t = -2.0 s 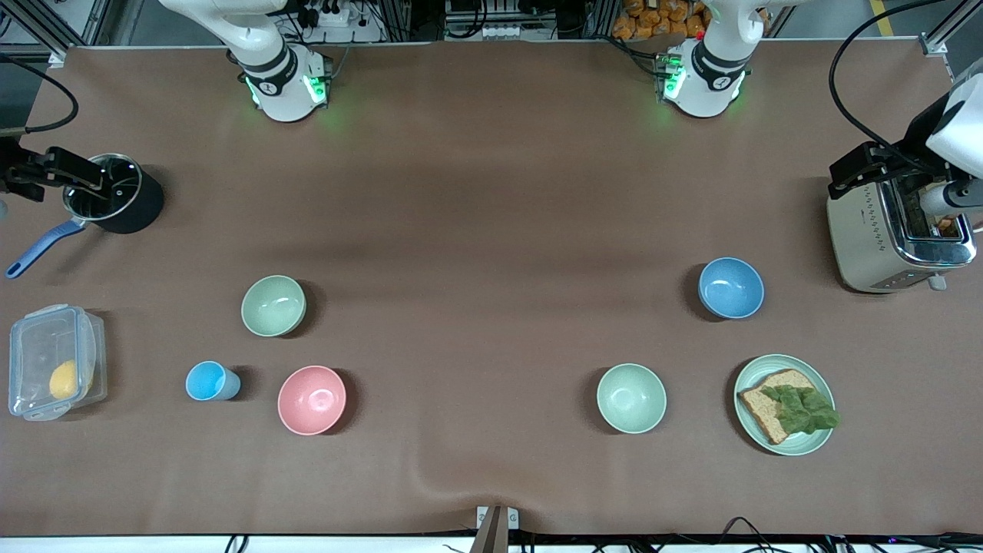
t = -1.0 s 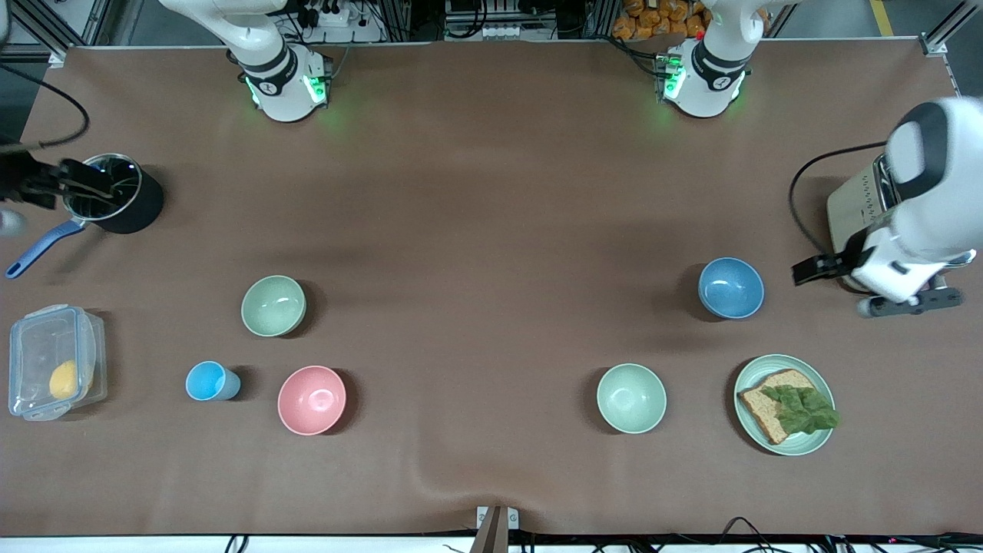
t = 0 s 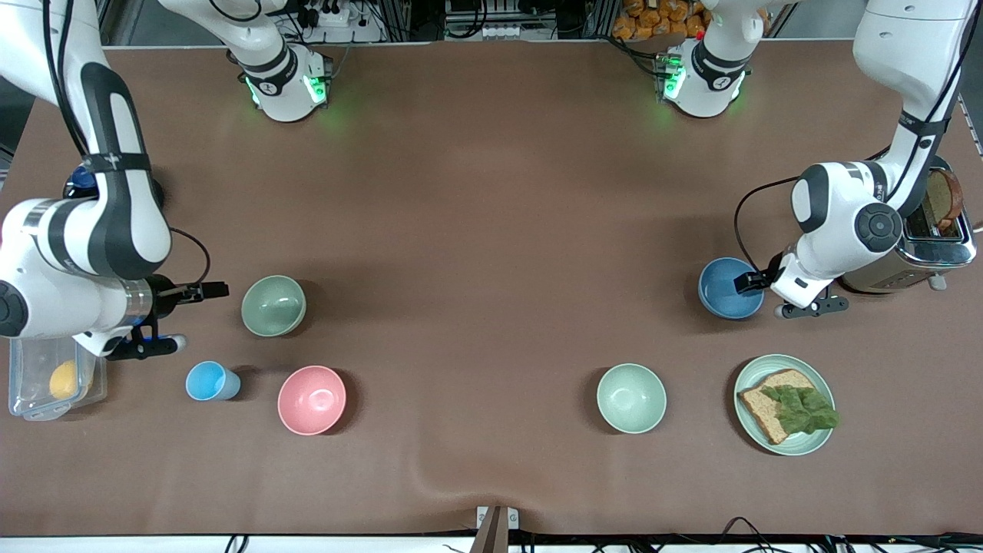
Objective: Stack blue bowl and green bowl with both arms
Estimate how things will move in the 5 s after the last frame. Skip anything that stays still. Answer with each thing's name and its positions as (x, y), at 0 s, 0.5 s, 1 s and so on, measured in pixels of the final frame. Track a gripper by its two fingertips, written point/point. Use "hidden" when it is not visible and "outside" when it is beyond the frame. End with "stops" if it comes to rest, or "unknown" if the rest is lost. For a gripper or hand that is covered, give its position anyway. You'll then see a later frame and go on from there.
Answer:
blue bowl: (731, 287) (732, 296) (739, 303) (749, 298) (747, 297) (752, 294) (753, 293) (750, 293) (747, 293) (653, 290) (583, 300)
green bowl: (273, 306) (273, 306) (273, 306) (273, 306) (298, 303) (365, 300) (446, 304) (493, 310) stops
robot's left gripper: (741, 291)/(773, 286) (753, 293)/(759, 292) (768, 300)/(770, 300) (780, 298)/(782, 298) (779, 298)/(782, 298) (785, 295)/(788, 295) (785, 294)/(787, 294) (783, 295)/(785, 295) (781, 295)/(783, 295) (693, 288)/(696, 288) (608, 299)/(610, 299)
robot's right gripper: (183, 296)/(225, 290) (206, 310)/(246, 306) (231, 308)/(267, 305) (247, 307)/(266, 305) (273, 304)/(275, 304) (338, 294)/(340, 294) (424, 291)/(426, 292) (474, 296)/(476, 297) (472, 292)/(492, 304) (417, 299)/(448, 322) (418, 304)/(440, 337)

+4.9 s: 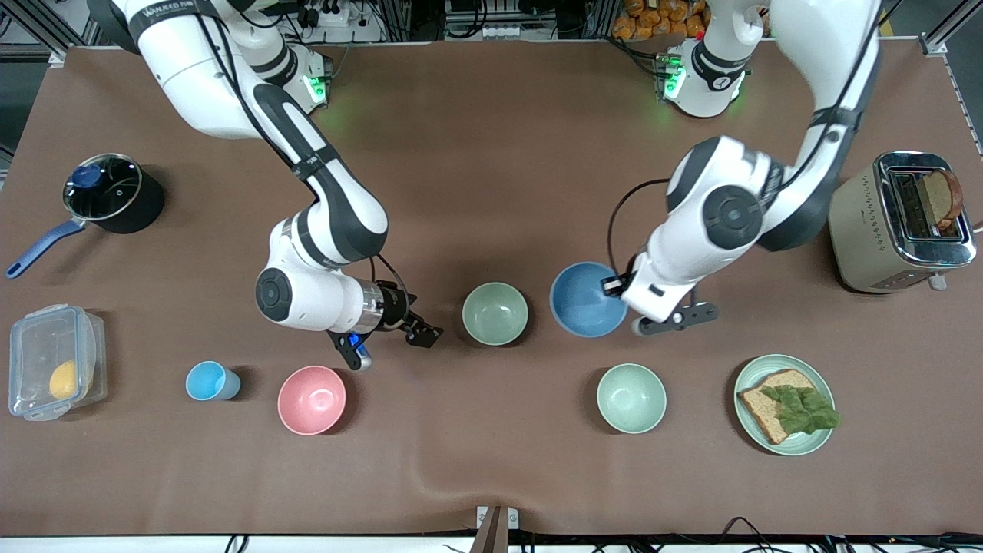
blue bowl: (588, 300) (561, 304) (535, 307) (511, 308) (499, 310) stops
robot's left gripper: (618, 295)/(620, 295) (582, 302)/(584, 301) (566, 299)/(568, 299) (538, 301)/(540, 300) (529, 300)/(531, 300) (523, 303)/(525, 302) (523, 302)/(525, 301) (521, 302)/(523, 301) (517, 304)/(528, 300) (511, 321)/(548, 306) (589, 313)/(633, 292)
robot's right gripper: (416, 302)/(440, 333) (424, 315)/(443, 349) (436, 312)/(455, 346) (443, 315)/(461, 347) (443, 314)/(462, 346) (442, 314)/(461, 346) (441, 315)/(460, 347) (440, 315)/(460, 347) stops

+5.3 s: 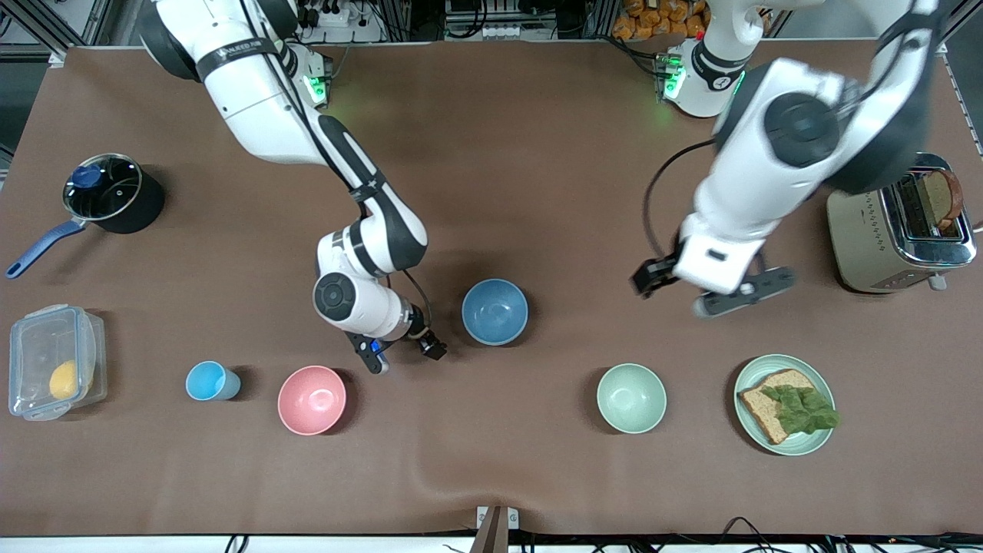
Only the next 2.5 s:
robot's left gripper: (646, 294)/(696, 276) (763, 261)/(824, 251) (784, 244)/(848, 234) (792, 233)/(857, 224) (802, 214)/(866, 208) (805, 212)/(869, 206)
robot's right gripper: (420, 317)/(443, 347) (382, 316)/(409, 345) (322, 294)/(358, 315) (189, 264)/(234, 268) (104, 230)/(157, 229) (89, 214)/(144, 213)

